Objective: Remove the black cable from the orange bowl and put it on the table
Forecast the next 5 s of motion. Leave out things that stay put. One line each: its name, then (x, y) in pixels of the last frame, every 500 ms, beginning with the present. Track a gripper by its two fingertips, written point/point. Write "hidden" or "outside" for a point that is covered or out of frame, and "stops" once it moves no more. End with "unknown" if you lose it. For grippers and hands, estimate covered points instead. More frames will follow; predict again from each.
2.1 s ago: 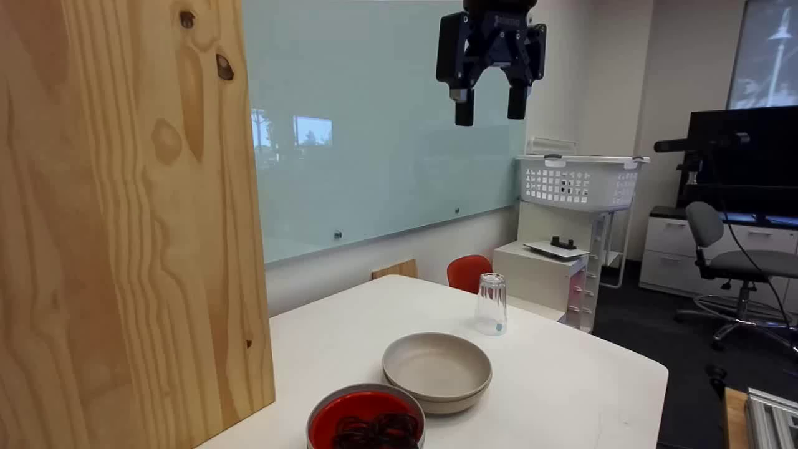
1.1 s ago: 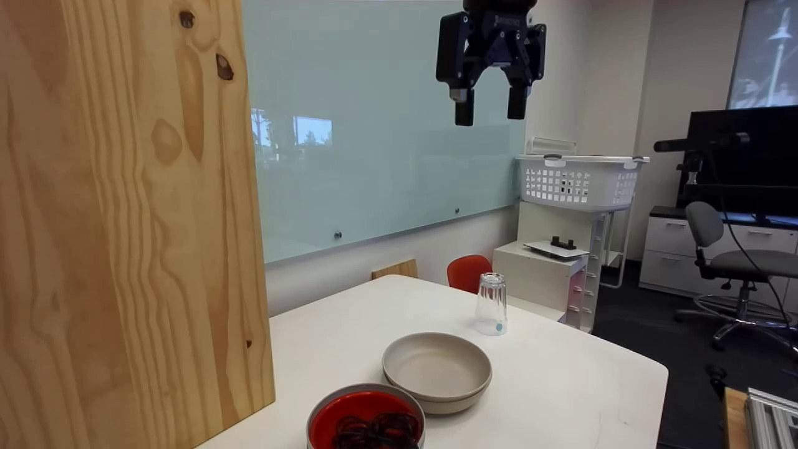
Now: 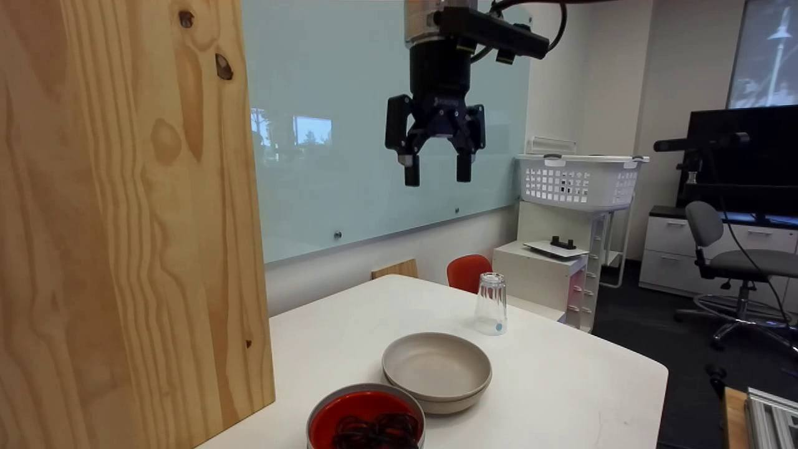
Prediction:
gripper: (461, 179)/(414, 183) (450, 212)/(413, 227) (414, 228)/(378, 242) (426, 261)/(392, 278) (431, 287)/(398, 309) (419, 286)/(389, 311) (415, 326)/(384, 358) (437, 345)/(410, 381) (444, 343)/(419, 379) (428, 343)/(401, 376) (402, 373)/(375, 407)

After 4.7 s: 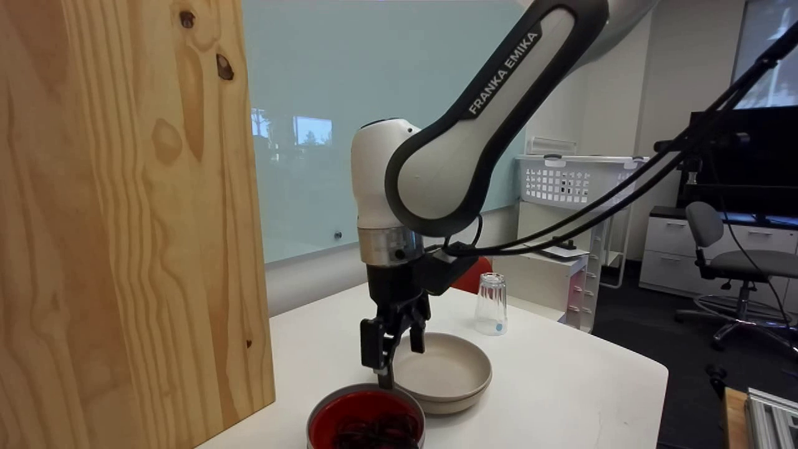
black cable: (375, 433) (375, 433) (375, 433) (375, 433) (374, 433) (374, 434) (373, 432) (357, 414) (341, 381) (345, 347) (368, 321)
bowl with orange-red interior: (367, 423) (367, 423) (367, 423) (367, 423) (365, 423) (365, 423) (366, 422) (357, 419) (346, 415) stops
gripper: (415, 350)/(387, 383) (393, 375)/(369, 409) (394, 380)/(373, 413) (401, 386)/(381, 419) (408, 400)/(390, 432) (408, 412)/(400, 424) (406, 417)/(403, 423) (385, 397)/(381, 402) (370, 372)/(366, 376) (368, 339)/(364, 342) (388, 303)/(384, 306)

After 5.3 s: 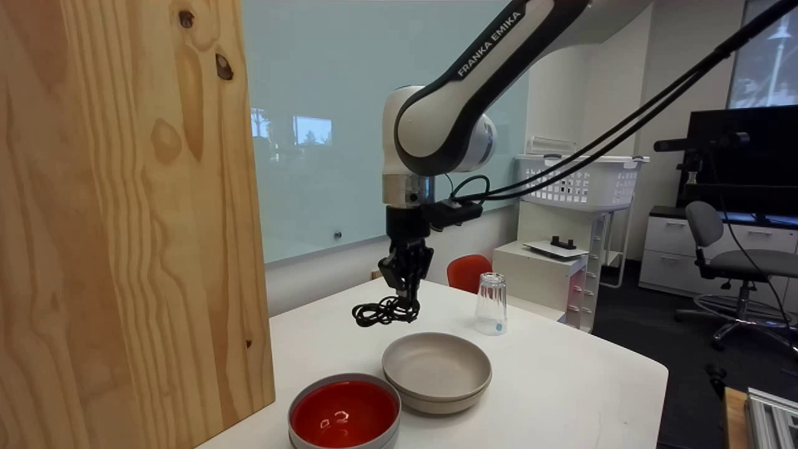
black cable: (385, 312) (434, 330) (465, 335) (456, 336) (459, 355) (466, 353) (460, 337) (475, 323) (491, 337) (515, 334) (517, 338)
gripper: (407, 303)/(403, 306) (458, 323)/(453, 326) (487, 330)/(483, 333) (478, 331)/(474, 334) (481, 351)/(477, 353) (489, 351)/(485, 354) (479, 335)/(475, 337) (495, 320)/(491, 322) (511, 335)/(506, 336) (535, 333)/(530, 334) (538, 335)/(534, 337)

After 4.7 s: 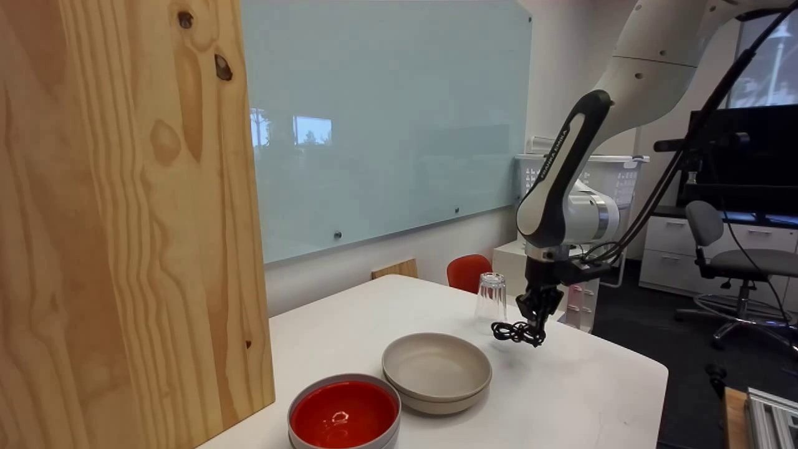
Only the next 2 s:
black cable: (517, 333) (516, 342) (517, 353) stops
gripper: (538, 332)/(534, 334) (536, 341)/(532, 342) (538, 348)/(531, 351) (530, 331)/(511, 341) (502, 289)/(480, 299)

